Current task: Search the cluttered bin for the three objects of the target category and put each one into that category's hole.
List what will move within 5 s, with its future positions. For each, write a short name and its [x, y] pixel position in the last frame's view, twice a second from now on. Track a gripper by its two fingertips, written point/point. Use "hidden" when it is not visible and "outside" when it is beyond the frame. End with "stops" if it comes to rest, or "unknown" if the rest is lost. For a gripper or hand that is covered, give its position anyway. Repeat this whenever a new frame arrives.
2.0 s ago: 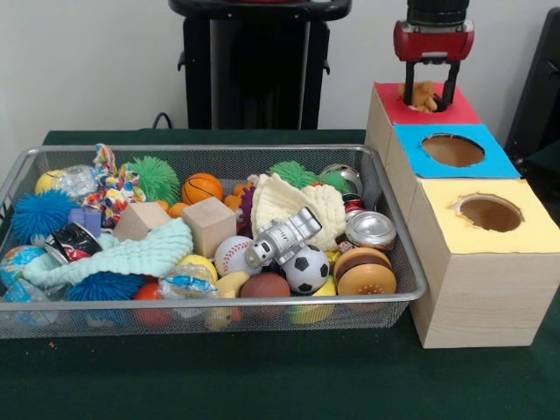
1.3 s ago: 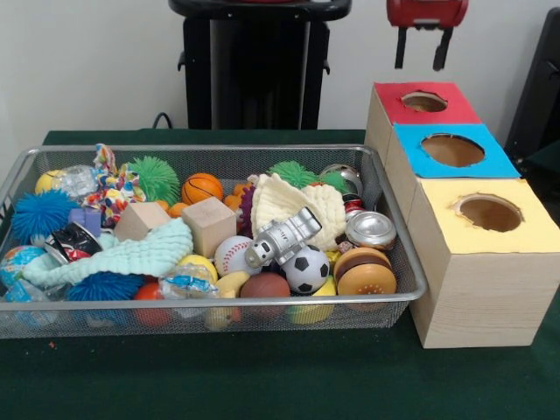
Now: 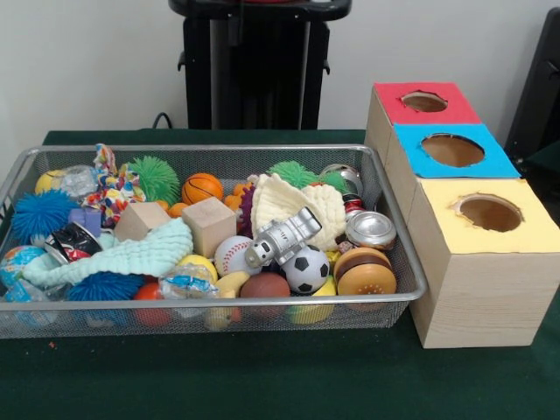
silver astronaut toy: [283, 238] [283, 238] [283, 238] [283, 238] [283, 238] [283, 238] [283, 238] [283, 238] [284, 237] [290, 231] [298, 226]
gripper: [222, 44]/[192, 41] [195, 64]/[161, 64] [207, 113]/[172, 117] [207, 164]/[171, 170] [245, 180]/[209, 188] [342, 203]/[308, 213] [326, 230]/[290, 239] [264, 243]/[227, 251] [230, 266]/[196, 274] [247, 275]/[215, 284] [274, 274]/[242, 284]

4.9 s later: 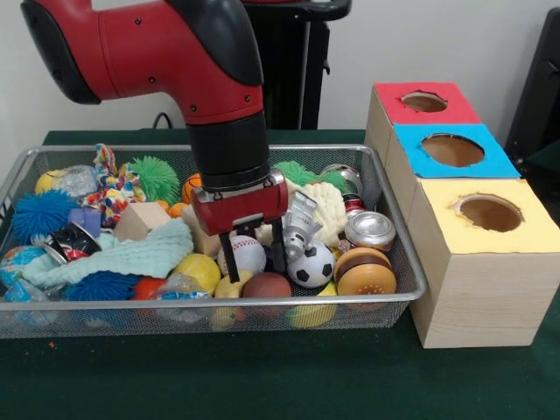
silver astronaut toy: [298, 226] [293, 230] [287, 233] [285, 234] [283, 236] [283, 237] [283, 237] [283, 237] [284, 236] [282, 233] [280, 232]
gripper: [273, 274]/[241, 284] [270, 284]/[239, 294] [273, 290]/[242, 299] [267, 290]/[237, 299] [232, 261]/[202, 268] [192, 253]/[160, 259] [189, 254]/[158, 260] [223, 246]/[192, 254] [246, 243]/[214, 252] [256, 253]/[225, 262] [254, 263]/[222, 272]

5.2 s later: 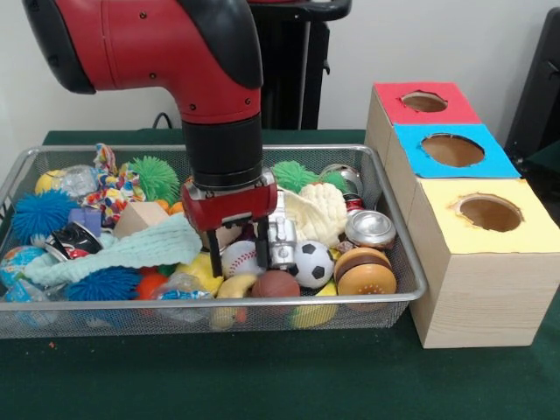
silver astronaut toy: [279, 232] [276, 234] [273, 234] [274, 234] [273, 234] [273, 234] [273, 234] [273, 233] [271, 232] [267, 232] [274, 234]
gripper: [255, 268]/[224, 277] [258, 288]/[228, 297] [239, 294]/[223, 299] [235, 286]/[235, 286] [236, 188]/[236, 188] [251, 136]/[215, 141] [265, 199]/[229, 204] [275, 221]/[243, 228] [282, 223]/[253, 230] [267, 221]/[238, 228] [239, 213]/[205, 219]

